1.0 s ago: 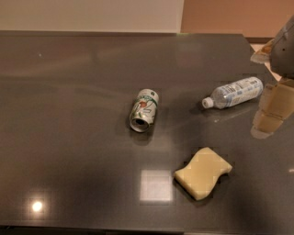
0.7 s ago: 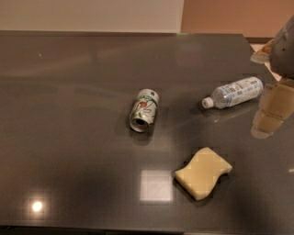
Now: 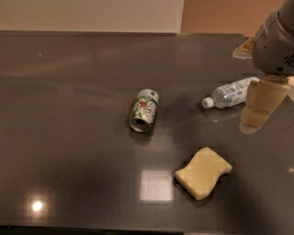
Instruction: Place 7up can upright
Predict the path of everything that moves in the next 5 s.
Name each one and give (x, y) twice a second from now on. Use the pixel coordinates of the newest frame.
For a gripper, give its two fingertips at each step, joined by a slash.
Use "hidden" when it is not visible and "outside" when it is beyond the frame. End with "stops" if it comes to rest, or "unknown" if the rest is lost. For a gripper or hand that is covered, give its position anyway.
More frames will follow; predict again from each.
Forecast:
robot gripper: (234, 55)/(247, 132) (198, 51)/(225, 121) (161, 47)/(203, 110) (140, 57)/(190, 109) (129, 71)/(184, 112) (117, 85)/(178, 116) (113, 95)/(177, 119) (116, 105)/(173, 120) (128, 114)/(159, 121) (128, 113)/(157, 120) (129, 105)/(154, 117)

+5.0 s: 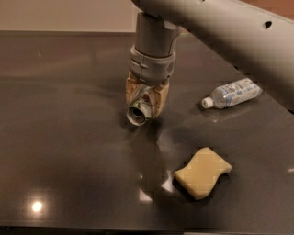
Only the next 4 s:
7up can: (143, 106) (143, 100) (143, 94) (145, 98) (147, 104) (147, 107) (148, 110) (149, 113) (153, 115)
robot gripper: (129, 105)/(154, 117) (129, 93)/(151, 110) (130, 84)/(146, 104) (134, 84)/(145, 107) (142, 86)/(147, 112) (144, 89)/(149, 114) (145, 92)/(149, 117) (145, 92)/(155, 125) (143, 83)/(172, 140)

